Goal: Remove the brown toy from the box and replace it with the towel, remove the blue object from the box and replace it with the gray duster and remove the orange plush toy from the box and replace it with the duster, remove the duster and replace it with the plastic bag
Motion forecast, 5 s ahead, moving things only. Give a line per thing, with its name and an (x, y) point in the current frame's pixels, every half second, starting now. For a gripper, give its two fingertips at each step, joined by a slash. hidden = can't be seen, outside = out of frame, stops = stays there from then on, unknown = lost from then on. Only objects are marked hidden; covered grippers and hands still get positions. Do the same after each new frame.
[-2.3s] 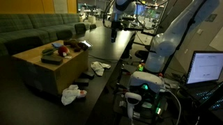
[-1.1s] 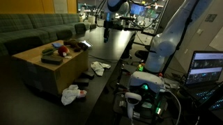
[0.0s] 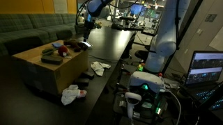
brown plush toy: (75, 45) (75, 45) (75, 45) (75, 45) (76, 45) (77, 44) (82, 42) (91, 40) (98, 44) (99, 51) (98, 56)
gripper: (87, 39)/(85, 42) (76, 40)/(74, 43) (75, 41)/(73, 44) (77, 43)/(75, 47) (77, 44)/(75, 48) (76, 45)/(76, 47) (80, 43)/(80, 44) (91, 40)/(90, 41) (98, 44)/(97, 45) (98, 53)/(97, 54) (97, 57)/(96, 57)

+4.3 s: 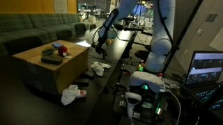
brown plush toy: (99, 50) (98, 54) (97, 58) (97, 60) stops
gripper: (98, 50)/(98, 51) (97, 56)/(96, 57) (97, 57)/(96, 59) (99, 56)/(97, 60) (102, 56)/(99, 60) (103, 61)/(100, 65) (103, 64)/(100, 68) (103, 66)/(99, 70) (102, 66)/(99, 70) (102, 68)/(101, 69) (103, 68)/(102, 69)

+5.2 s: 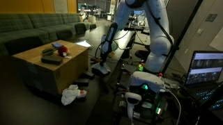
white towel: (101, 68) (95, 55) (90, 42) (80, 40) (76, 44) (75, 46) stops
gripper: (103, 66)/(102, 67) (100, 53)/(100, 53) (93, 40)/(92, 41) (83, 37)/(83, 38) (79, 42)/(79, 43) (79, 45)/(78, 47) (78, 40)/(74, 45) (73, 35)/(68, 40) (67, 35)/(62, 40) (64, 36)/(59, 41) (61, 38)/(56, 42)

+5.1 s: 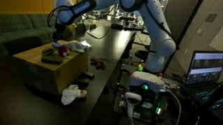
blue sponge-like object: (57, 45) (57, 45) (57, 45) (57, 45) (57, 45) (57, 45) (57, 45) (57, 45) (57, 43) (57, 42) (56, 35)
gripper: (61, 38)/(56, 42) (60, 40)/(55, 44) (60, 42)/(54, 46) (61, 44)/(54, 47) (61, 45)/(55, 48) (61, 45)/(55, 48) (62, 45)/(56, 49) (62, 45)/(57, 48) (60, 46)/(59, 47) (60, 45)/(60, 46) (57, 37)/(57, 38)

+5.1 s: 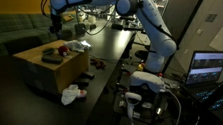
blue sponge-like object: (56, 33) (64, 28) (79, 35) (96, 49) (104, 62) (103, 68) (100, 70) stops
gripper: (57, 35)/(56, 35) (66, 30)/(65, 30) (81, 35)/(81, 35) (100, 51)/(99, 51) (109, 65)/(109, 66) (106, 71)/(106, 71) (102, 73)/(102, 74) (100, 72)/(99, 74) (97, 69)/(94, 73) (93, 71)/(90, 75) (93, 73)/(90, 77)

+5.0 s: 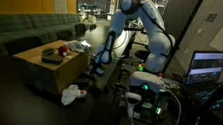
gripper: (93, 73)/(90, 77) (93, 74)/(90, 78) (92, 73)/(89, 77) (91, 73)/(88, 77) (92, 72)/(89, 76) (92, 71)/(89, 75) (91, 71)/(88, 75) (90, 71)/(88, 75) (90, 70)/(89, 74) (91, 71)/(90, 76) (91, 72)/(90, 76)

